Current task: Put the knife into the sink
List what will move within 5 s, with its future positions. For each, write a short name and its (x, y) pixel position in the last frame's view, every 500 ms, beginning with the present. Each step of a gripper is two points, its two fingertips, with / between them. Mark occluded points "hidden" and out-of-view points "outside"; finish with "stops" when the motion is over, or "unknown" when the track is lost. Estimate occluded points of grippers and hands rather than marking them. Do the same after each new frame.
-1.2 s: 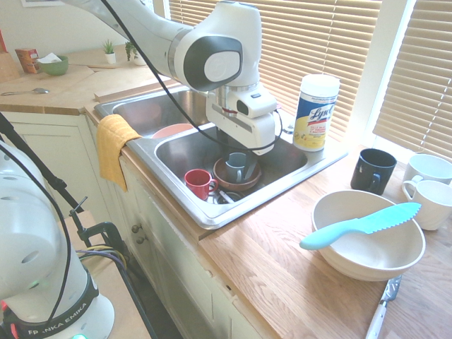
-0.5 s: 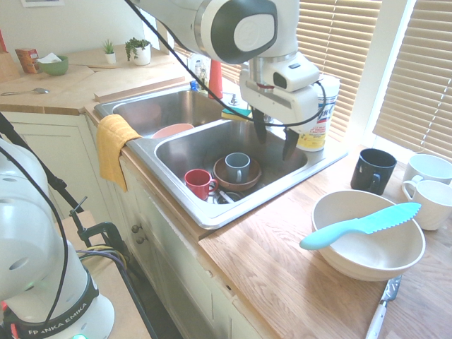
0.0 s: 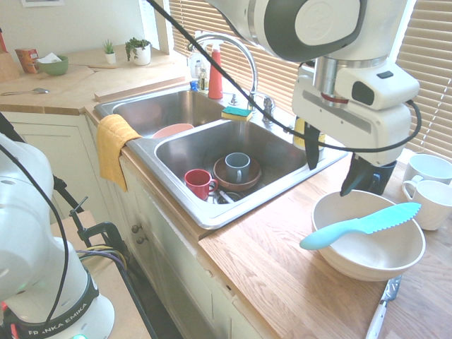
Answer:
light blue serrated plastic knife: (360, 225) (360, 225) (360, 225) (359, 224) (358, 222) (355, 216) (325, 162) (287, 119) (239, 130) (231, 159) (233, 181)
gripper: (346, 192)/(316, 168) (361, 234)/(329, 204) (363, 245)/(332, 215) (362, 240)/(334, 214) (350, 232)/(337, 220) (346, 230)/(340, 225) (340, 173)/(334, 169) (292, 128)/(287, 125) (233, 133)/(229, 131) (228, 173)/(224, 172) (230, 195)/(227, 193)

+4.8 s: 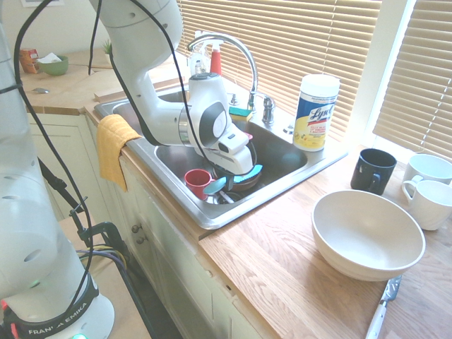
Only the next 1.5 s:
light blue serrated plastic knife: (232, 179) (234, 185) (235, 192) (236, 198)
gripper: (230, 186)/(227, 184) (230, 202)/(227, 199) (230, 209)/(227, 206) (231, 205)/(228, 202)

